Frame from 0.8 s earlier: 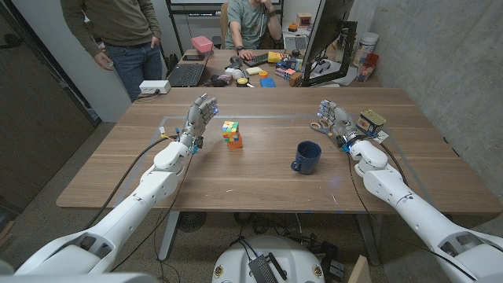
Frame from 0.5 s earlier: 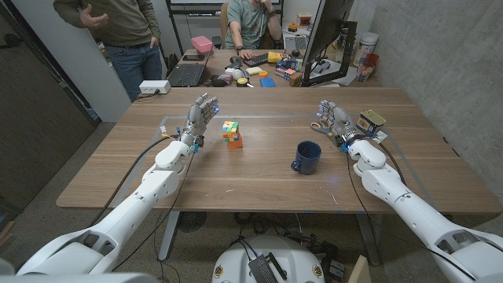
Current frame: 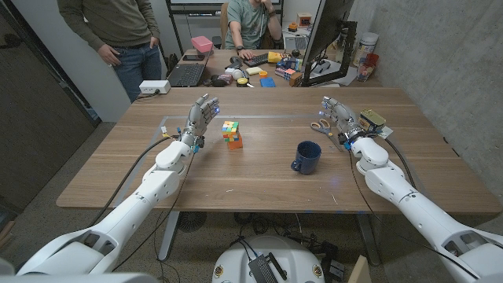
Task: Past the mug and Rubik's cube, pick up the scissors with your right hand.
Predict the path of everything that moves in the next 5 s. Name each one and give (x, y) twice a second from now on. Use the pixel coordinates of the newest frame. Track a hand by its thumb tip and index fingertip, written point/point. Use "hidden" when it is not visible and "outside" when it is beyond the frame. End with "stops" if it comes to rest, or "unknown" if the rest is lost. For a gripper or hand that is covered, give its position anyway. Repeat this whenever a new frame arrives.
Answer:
right robot hand: (330, 100)/(324, 97) (324, 102)/(319, 96) (318, 104)/(315, 95) (314, 112)/(310, 99) (312, 116)/(310, 101) (314, 121)/(311, 108) (314, 125)/(311, 113) (315, 128)/(311, 117) (316, 128)/(312, 119) (318, 130)/(314, 123) (318, 130)/(314, 123)

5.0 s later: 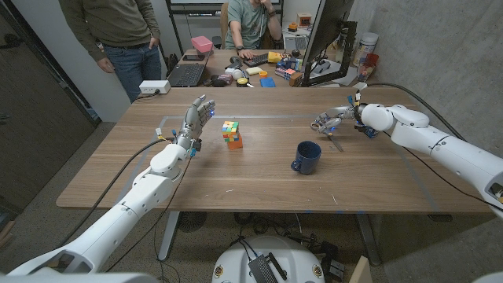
scissors with orange and grey handles: (326, 133) (326, 133) (326, 133) (326, 132) (327, 131) (328, 130) (330, 129) (334, 132) (338, 131) (341, 113) (344, 97)
right robot hand: (318, 130)/(314, 123) (320, 130)/(316, 124) (321, 130)/(317, 124) (321, 132)/(318, 125) (322, 133)/(320, 126) (324, 132)/(321, 125) (327, 131)/(322, 124) (331, 132)/(326, 126) (335, 130)/(329, 125) (339, 114)/(332, 109) (342, 97)/(334, 92)

